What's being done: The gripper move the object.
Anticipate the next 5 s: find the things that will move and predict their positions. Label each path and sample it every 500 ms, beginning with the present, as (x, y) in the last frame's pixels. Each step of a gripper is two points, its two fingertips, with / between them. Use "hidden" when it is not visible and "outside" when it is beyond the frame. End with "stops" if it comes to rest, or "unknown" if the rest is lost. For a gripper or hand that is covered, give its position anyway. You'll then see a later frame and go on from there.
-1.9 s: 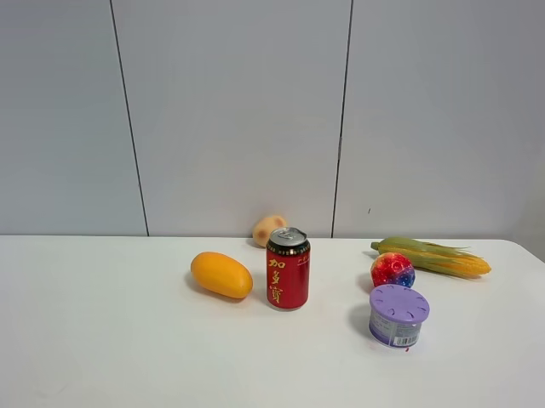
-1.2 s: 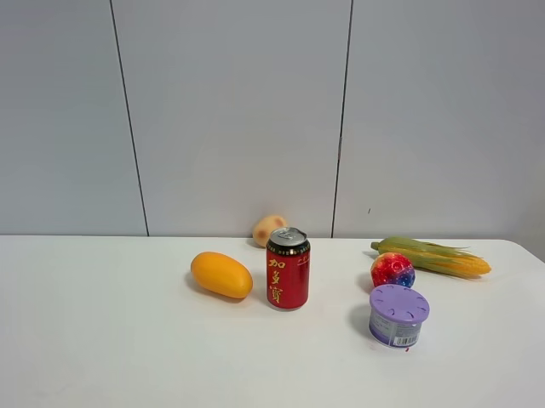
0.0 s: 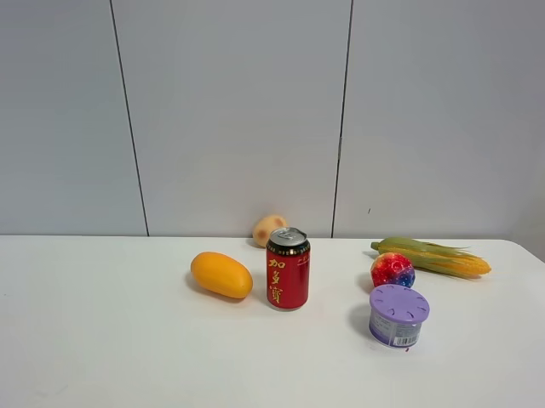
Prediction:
black robot gripper: outside outside outside outside outside (532, 92)/(543, 104) (493, 131)/(543, 143) (446, 170)/(505, 181) (400, 207)/(457, 217) (386, 229)/(441, 239) (373, 242)/(427, 253)

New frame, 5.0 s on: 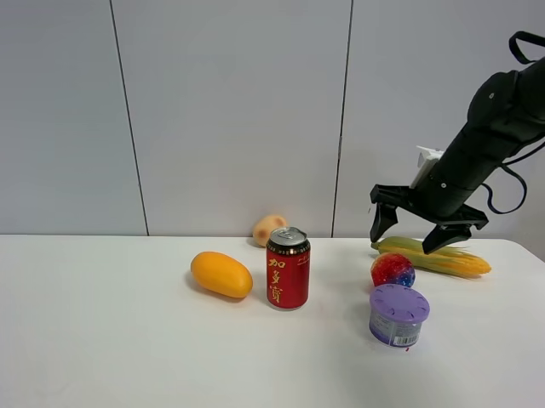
multicolored dimpled ball: (393, 272) (393, 272) (393, 272) (394, 272) (400, 255) (412, 170) (372, 147) (288, 214) (209, 277) (188, 284) (168, 291)
black robot gripper: (373, 242)/(427, 253) (371, 250)/(423, 261) (369, 273)/(421, 284) (370, 277)/(417, 287) (374, 263)/(417, 271) (384, 180)/(434, 188) (343, 161)/(400, 161) (268, 231)/(310, 223) (198, 297)/(226, 281) (180, 309)/(204, 285) (163, 321)/(181, 288)

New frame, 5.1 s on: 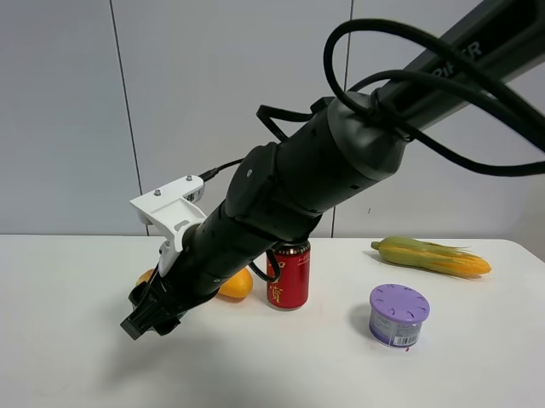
multicolored dimpled ball: (164, 292) (173, 293) (181, 304) (185, 313) (186, 316) stops
black robot gripper: (160, 323)/(177, 289) (166, 324)/(187, 290) (172, 335)/(195, 302) (173, 343)/(200, 309) (172, 343)/(203, 307) (170, 343)/(206, 306) outside outside outside (234, 68)/(306, 66) (412, 126)/(470, 86)

